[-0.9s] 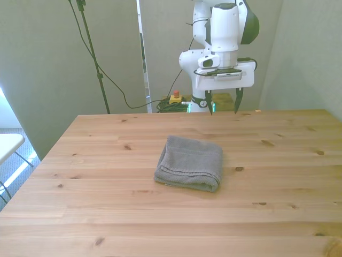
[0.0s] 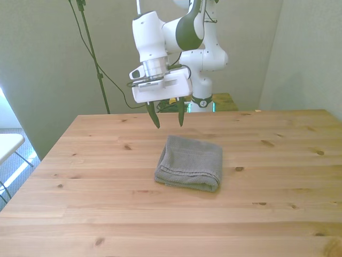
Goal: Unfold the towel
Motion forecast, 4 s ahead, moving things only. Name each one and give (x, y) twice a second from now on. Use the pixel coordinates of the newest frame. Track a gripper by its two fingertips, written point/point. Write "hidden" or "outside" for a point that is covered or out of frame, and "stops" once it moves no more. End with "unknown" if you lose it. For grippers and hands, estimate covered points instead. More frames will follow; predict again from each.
gray towel: (190, 163) (190, 163) (190, 163) (190, 163) (191, 163) (196, 161) (206, 161) (218, 162) (228, 162)
robot gripper: (159, 128)/(181, 126) (162, 136)/(183, 133) (166, 143)/(184, 141) (171, 143)/(186, 142) (178, 138)/(187, 140) (200, 130)/(206, 132) (229, 125)/(235, 123) (248, 127)/(254, 124) (260, 131)/(266, 127)

